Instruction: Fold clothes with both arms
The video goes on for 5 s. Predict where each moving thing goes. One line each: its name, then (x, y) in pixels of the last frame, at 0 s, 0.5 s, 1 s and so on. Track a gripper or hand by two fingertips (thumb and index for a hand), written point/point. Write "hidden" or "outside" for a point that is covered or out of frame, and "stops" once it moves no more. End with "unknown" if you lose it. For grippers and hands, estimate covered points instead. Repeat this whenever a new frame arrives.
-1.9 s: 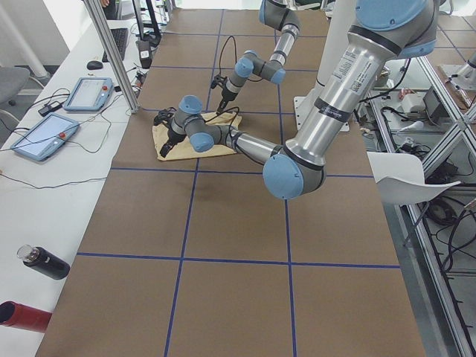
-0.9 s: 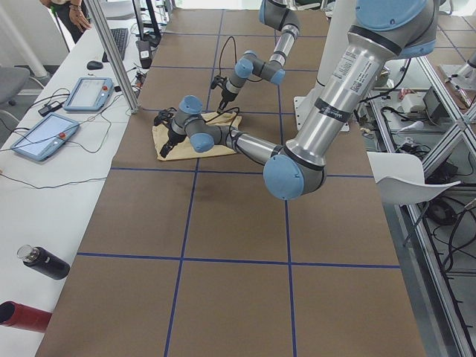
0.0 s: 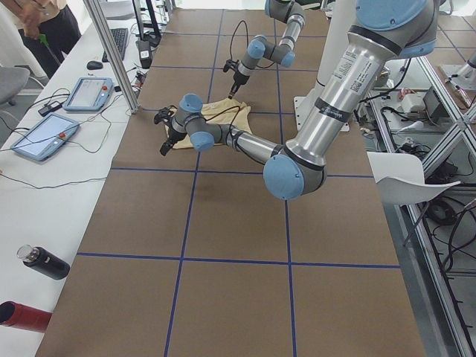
pale yellow shirt: (210, 125) (216, 120) (221, 116) stops
human hand on the left: (38, 33)/(34, 38) (32, 38)/(29, 43) (27, 43)/(23, 48) (26, 40)/(23, 44) (27, 35)/(24, 40) (28, 30)/(25, 36) outside outside outside outside outside
robot's right gripper: (229, 99)/(229, 99) (246, 91)/(246, 91) (237, 92)/(239, 87) (211, 101)/(216, 90) (207, 104)/(211, 93) (207, 105)/(212, 93) (209, 102)/(213, 88) (210, 91)/(213, 77) (214, 93)/(217, 79) (225, 104)/(229, 91) (226, 105)/(229, 92)

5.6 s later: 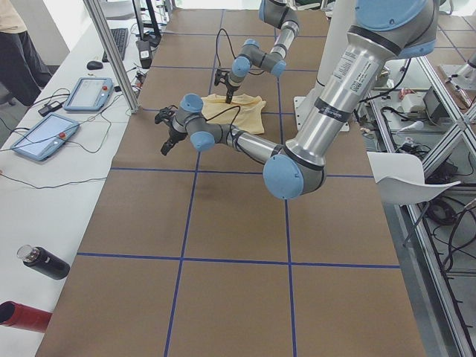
robot's left gripper: (164, 154)/(176, 143) (164, 154)/(176, 143) (173, 146)/(183, 133) (216, 135)/(222, 119) (252, 135)/(253, 119) (261, 133)/(261, 122) (259, 133)/(259, 126) (259, 135)/(259, 129) stops
robot's right gripper: (227, 101)/(230, 87) (231, 92)/(233, 78) (233, 86)/(235, 74) (237, 83)/(239, 75) stops

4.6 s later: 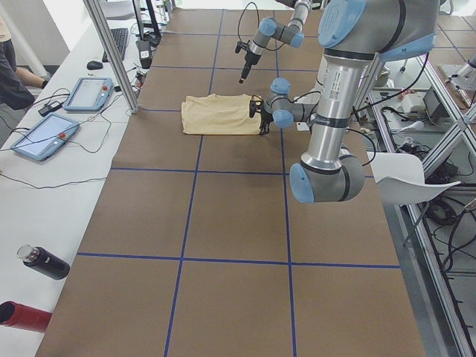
pale yellow shirt: (222, 115) (222, 115) (222, 115) (222, 115) (222, 115) (222, 115) (223, 115) (229, 111) (241, 105) (239, 107) (238, 109)
robot's left gripper: (261, 135)/(261, 129) (261, 132)/(261, 131) (260, 131)/(260, 131) (261, 130)/(261, 130) (261, 130)/(261, 130) (260, 130)/(260, 130) (261, 129)/(261, 129) (264, 118)/(264, 118) (276, 98)/(276, 98) (263, 104)/(263, 104) (239, 107)/(239, 107)
robot's right gripper: (240, 84)/(242, 76) (240, 84)/(243, 77) (244, 89)/(247, 81) (246, 99)/(250, 93) (246, 101)/(250, 95) (247, 100)/(248, 98) (247, 99)/(247, 99) (249, 92)/(249, 92) (269, 75)/(270, 74) (255, 79)/(255, 79) (239, 84)/(240, 84)

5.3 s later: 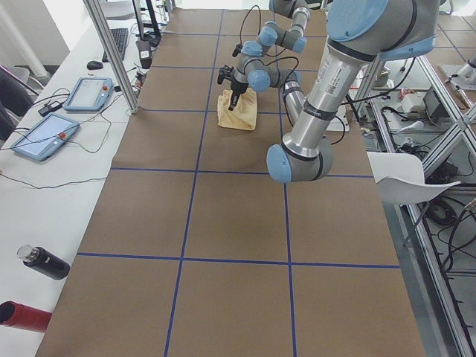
human hand on the right: outside outside outside outside outside outside outside (16, 39)/(13, 44) (17, 40)/(14, 45) (24, 43)/(22, 48) (33, 47)/(33, 53)
robot's left gripper: (231, 110)/(231, 110) (221, 115)/(221, 115) (210, 115)/(215, 108) (206, 119)/(214, 108) (206, 120)/(214, 109) (206, 119)/(214, 109) (206, 118)/(215, 108) (207, 119)/(216, 108) (202, 129)/(213, 118) (184, 168)/(201, 157) (188, 218)/(203, 199)
robot's right gripper: (235, 84)/(235, 84) (230, 88)/(230, 87) (225, 91)/(228, 85) (231, 98)/(235, 89) (228, 103)/(232, 92) (204, 91)/(206, 80) (198, 88)/(199, 76) (205, 69)/(205, 60) (222, 38)/(219, 30) (239, 13)/(237, 7) (244, 12)/(243, 6)

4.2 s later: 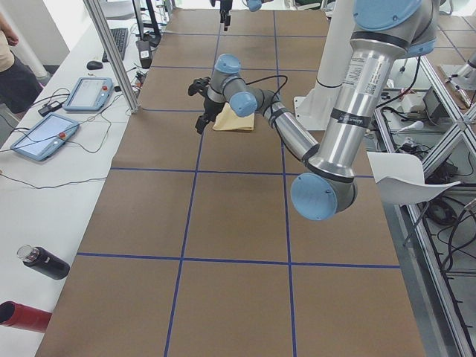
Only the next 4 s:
human hand on the left: outside outside (34, 55)/(36, 60) (35, 56)/(38, 61) (34, 58)/(38, 64) (32, 62)/(35, 67) (30, 64)/(33, 70) outside outside
human hand on the right: (18, 40)/(15, 45) (28, 44)/(26, 50) (37, 49)/(37, 55) (41, 53)/(42, 60) (39, 56)/(41, 63) (35, 59)/(37, 67) (34, 61)/(36, 68) (38, 57)/(38, 64) (42, 54)/(41, 60)
robot's left gripper: (194, 141)/(207, 130) (185, 192)/(200, 177) (192, 231)/(206, 210) (202, 243)/(214, 219) (202, 242)/(214, 218) (205, 243)/(216, 218) (214, 249)/(225, 224) (227, 250)/(235, 223) (227, 249)/(236, 223)
robot's right gripper: (230, 25)/(227, 18) (242, 11)/(241, 5) (244, 12)/(243, 6) (245, 12)/(244, 5) (246, 12)/(245, 5) stops

